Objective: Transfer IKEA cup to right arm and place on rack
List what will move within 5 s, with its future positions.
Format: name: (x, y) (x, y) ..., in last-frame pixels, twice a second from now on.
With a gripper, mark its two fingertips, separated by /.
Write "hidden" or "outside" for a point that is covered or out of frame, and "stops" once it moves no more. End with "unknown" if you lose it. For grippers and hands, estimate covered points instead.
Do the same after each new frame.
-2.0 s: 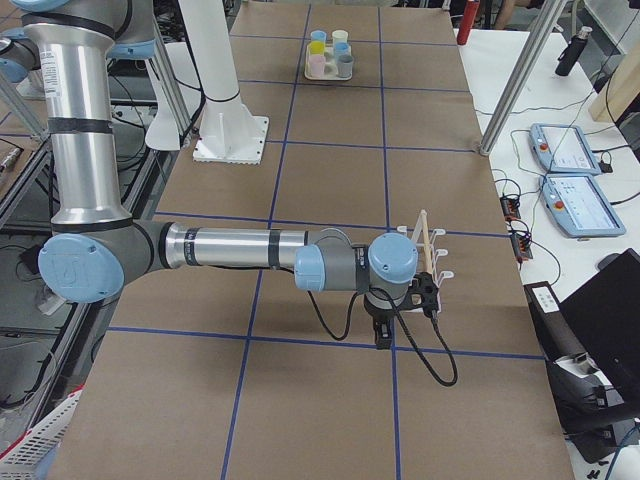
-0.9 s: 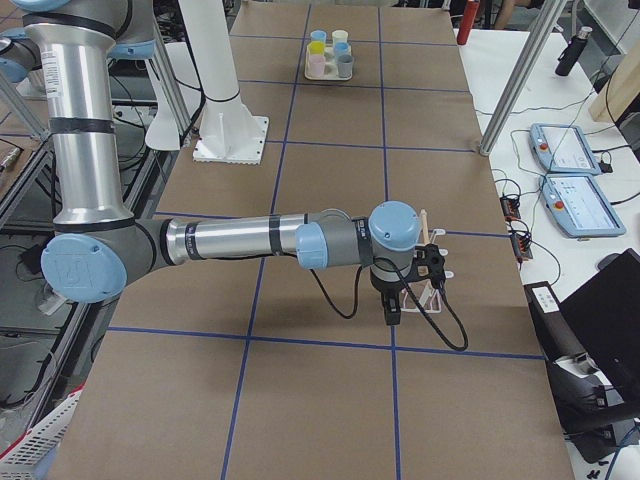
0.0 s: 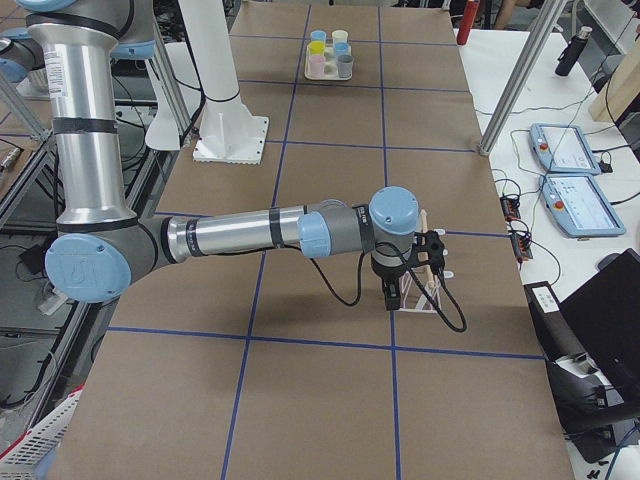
light blue cup: (318, 40) (318, 40) (318, 40) (318, 40) (318, 40) (318, 40) (318, 40) (318, 40) (317, 33) (316, 25) hidden
robot's left gripper: outside/(329, 5) (318, 3)/(320, 10) (319, 12)/(321, 20) (322, 21)/(323, 30) (319, 27)/(319, 35) (318, 31)/(318, 36) (318, 32)/(318, 37) (318, 35)/(318, 36) (317, 28)/(317, 28) (318, 9)/(318, 10) outside
robot's right gripper: (385, 268)/(390, 302) (385, 256)/(388, 290) (384, 253)/(387, 287) (383, 253)/(387, 286) (383, 252)/(387, 286) (383, 252)/(386, 286) (383, 252)/(387, 286) (383, 251)/(387, 285) (383, 251)/(387, 285) (382, 245)/(386, 279) (391, 217)/(395, 249)

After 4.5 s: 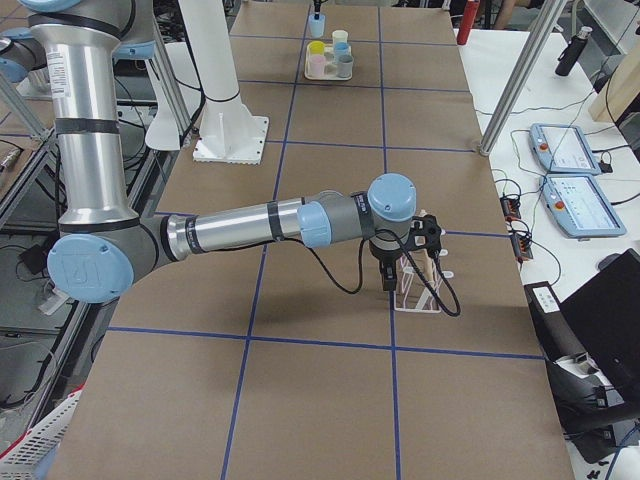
light blue cup: (316, 25) hidden hidden (390, 5) (398, 21) (406, 39) (405, 38) (405, 38) stops
robot's left gripper: (318, 11)/(318, 11) outside outside outside (397, 34)/(397, 34) (398, 44)/(399, 43) (395, 47)/(396, 47) (395, 45)/(396, 44) (394, 46)/(394, 46) (392, 46)/(393, 45) (389, 49)/(389, 48)
robot's right gripper: (382, 246)/(386, 279) (390, 220)/(393, 252) (408, 179)/(413, 207) (414, 130)/(414, 156) (413, 91)/(406, 119) (411, 70)/(401, 98) (397, 46)/(387, 73) (398, 41)/(386, 67) stops

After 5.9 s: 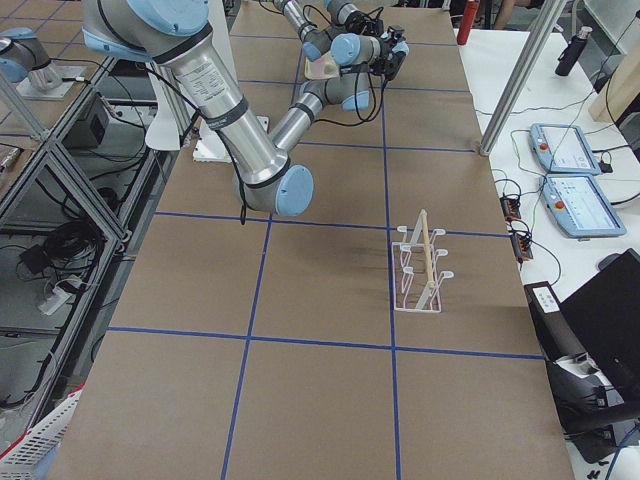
light blue cup: (397, 44) (399, 47) (400, 50) (404, 54) (416, 82) (420, 141) (419, 198) (406, 248) (405, 267) stops
robot's left gripper: (385, 52)/(385, 51) (384, 54)/(384, 53) (379, 57)/(386, 46) (372, 58)/(386, 35) (375, 58)/(388, 37) (384, 37)/(394, 23) (386, 15)/(393, 7) (385, 7)/(391, 3) stops
robot's right gripper: (402, 40)/(389, 65) (402, 41)/(389, 65) (402, 46)/(392, 65) (413, 50)/(403, 69) (431, 75)/(424, 96) (436, 125)/(434, 146) (430, 186)/(431, 205) (417, 235)/(418, 254) (415, 254)/(415, 275) (412, 253)/(411, 274) (411, 252)/(410, 272)

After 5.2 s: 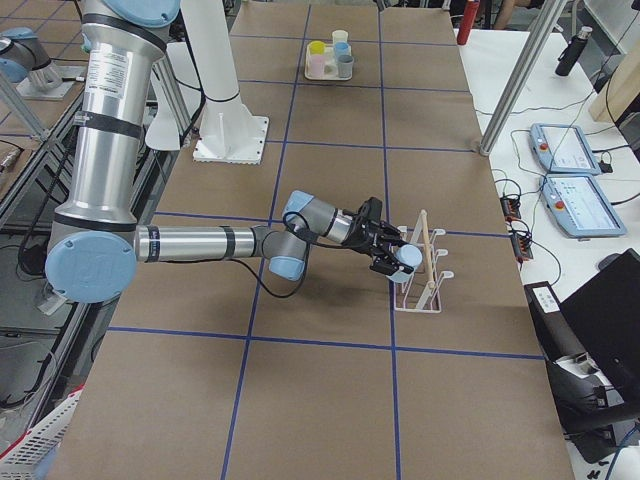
light blue cup: (404, 263) (408, 264) (412, 265) (414, 267) (410, 274) (407, 279) stops
robot's left gripper: (383, 11)/(388, 7) (383, 12)/(389, 8) (383, 12)/(389, 8) (383, 12)/(389, 9) (383, 12)/(389, 9) (382, 12)/(388, 8) (379, 13)/(384, 11) (361, 15)/(364, 17) (329, 22)/(331, 26) (315, 25)/(317, 32) (317, 29)/(319, 37)
robot's right gripper: (414, 251)/(413, 270) (424, 249)/(424, 268) (425, 252)/(424, 271) (424, 257)/(424, 275) (424, 258)/(424, 278) (423, 249)/(423, 274) (419, 227)/(419, 255) (399, 195)/(397, 226) (388, 189)/(385, 221) (385, 180)/(383, 211) (392, 159)/(387, 190)

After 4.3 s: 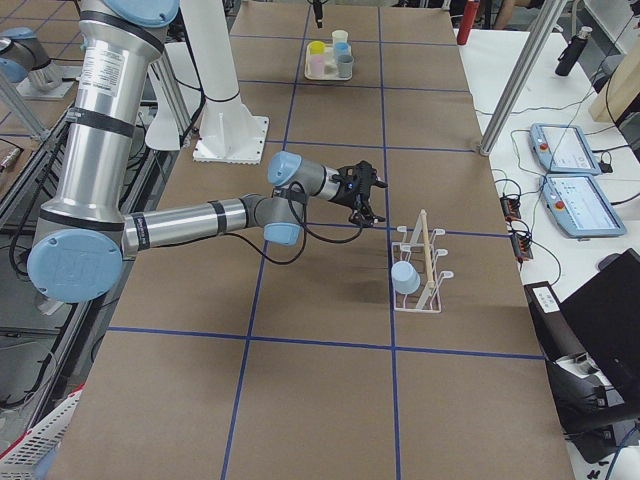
yellow cup: (316, 51) (316, 51) (316, 51) (316, 51) (317, 52) (314, 48) (310, 41) (328, 33) (347, 24) (366, 16) (380, 24)
robot's left gripper: (317, 23)/(318, 29) (317, 28)/(318, 36) (318, 31)/(319, 39) (317, 35)/(317, 43) (318, 43)/(318, 49) (317, 46)/(318, 49) (310, 37)/(310, 38) (312, 22)/(312, 22) (334, 15)/(334, 15) (363, 14)/(364, 14) (381, 23)/(381, 23)
robot's right gripper: (385, 186)/(384, 217) (389, 167)/(386, 198) (393, 151)/(388, 182) (393, 150)/(388, 182) (393, 151)/(387, 182) (392, 150)/(387, 181) (392, 151)/(386, 182) (392, 150)/(387, 181) (394, 149)/(388, 179) (399, 139)/(392, 169) (402, 113)/(394, 142)

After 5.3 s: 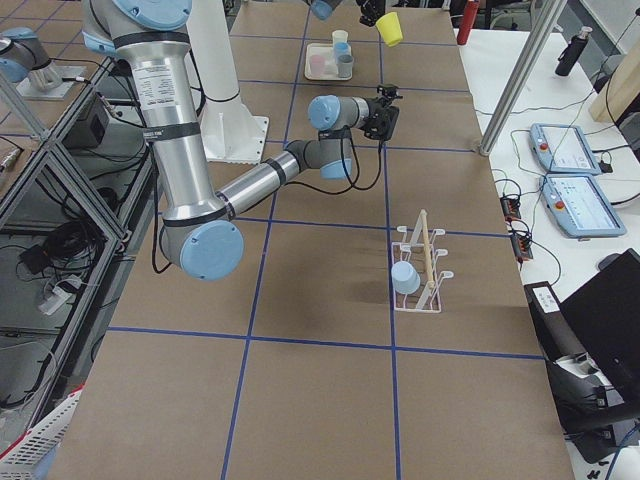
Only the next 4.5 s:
yellow cup: (389, 29) (389, 35) (389, 41) (389, 48) (387, 53) (386, 58) (384, 61) stops
robot's left gripper: (383, 32)/(384, 32) (377, 40)/(378, 40) (380, 52)/(380, 52) (382, 56)/(382, 56) (379, 62)/(380, 61) (379, 66)/(379, 65) (378, 68)/(378, 68) stops
robot's right gripper: (400, 98)/(391, 127) (398, 80)/(387, 108) (394, 66)/(383, 94) (391, 56)/(380, 83) (393, 55)/(381, 81) stops

